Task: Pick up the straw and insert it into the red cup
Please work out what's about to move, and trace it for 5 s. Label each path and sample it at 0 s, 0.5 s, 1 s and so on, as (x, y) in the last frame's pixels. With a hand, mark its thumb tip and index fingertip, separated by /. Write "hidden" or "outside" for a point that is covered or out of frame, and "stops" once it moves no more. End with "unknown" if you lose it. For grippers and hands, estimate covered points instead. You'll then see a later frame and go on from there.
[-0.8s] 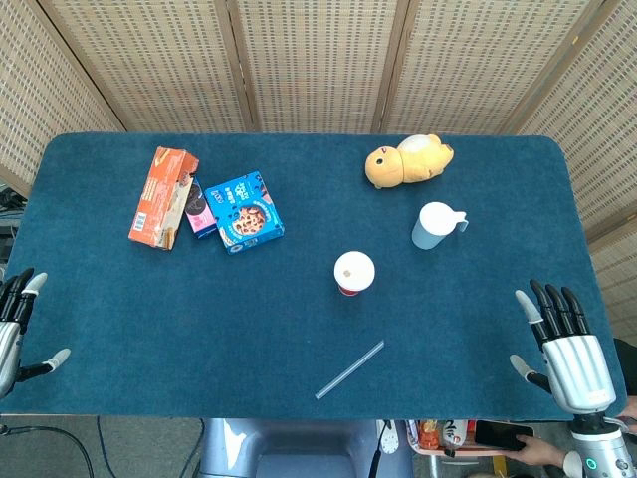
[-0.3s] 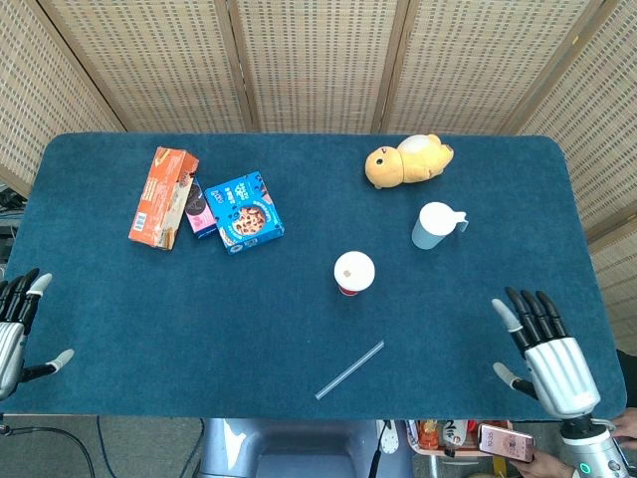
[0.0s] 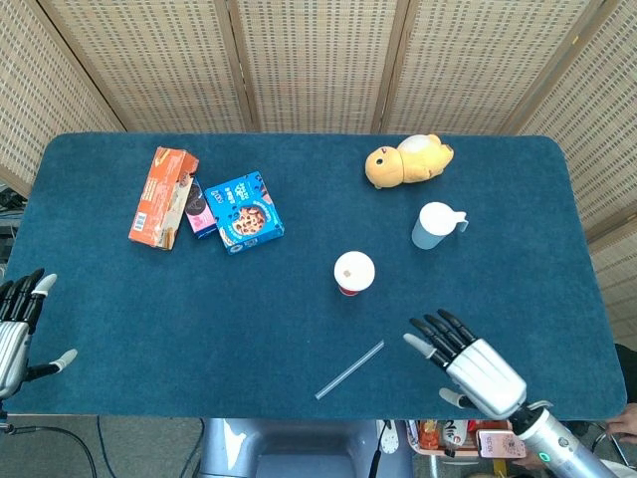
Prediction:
clear plastic straw: (350, 369) (350, 369) (350, 369) (350, 369) (349, 369) (351, 370) (353, 370) (345, 367) (341, 341) (364, 270) (346, 261)
left robot hand: (76, 352)/(56, 275) (78, 351)/(59, 274) (79, 351)/(61, 275) (81, 352)/(65, 276) (83, 353)/(67, 276) (84, 353)/(68, 276) (84, 353)/(69, 276) (85, 353)/(69, 276) (84, 352)/(68, 276) (78, 350)/(59, 273) (72, 348)/(51, 269)
right robot hand: (441, 391)/(404, 337) (378, 402)/(346, 377) (351, 397)/(328, 382) (340, 393)/(323, 382) (336, 392)/(323, 385) (336, 390)/(327, 384) (337, 390)/(329, 385) (330, 386)/(323, 381) (326, 353)/(320, 346) (347, 275)/(344, 266) (332, 259)/(330, 250)

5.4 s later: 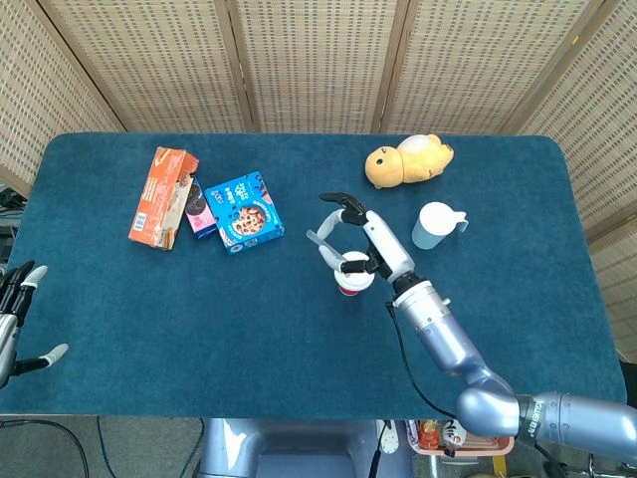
clear plastic straw: (333, 254) (339, 245) (333, 250) (329, 251) (328, 254) (327, 254) (328, 255) (335, 260) (341, 268) (344, 278) (354, 285)
red cup with white lid: (353, 274) (353, 274) (353, 274) (353, 274) (353, 274) (353, 274) (353, 275) (354, 274) (354, 275) (354, 282) (361, 289)
right robot hand: (321, 248)/(320, 238) (330, 237)/(329, 228) (324, 243)/(322, 234) (320, 245)/(320, 236) (318, 247)/(317, 238) (317, 249)/(316, 240) (320, 249)/(319, 241) (328, 254)/(327, 246) (335, 262)/(333, 255) (334, 274)/(335, 261) (334, 283)/(339, 264)

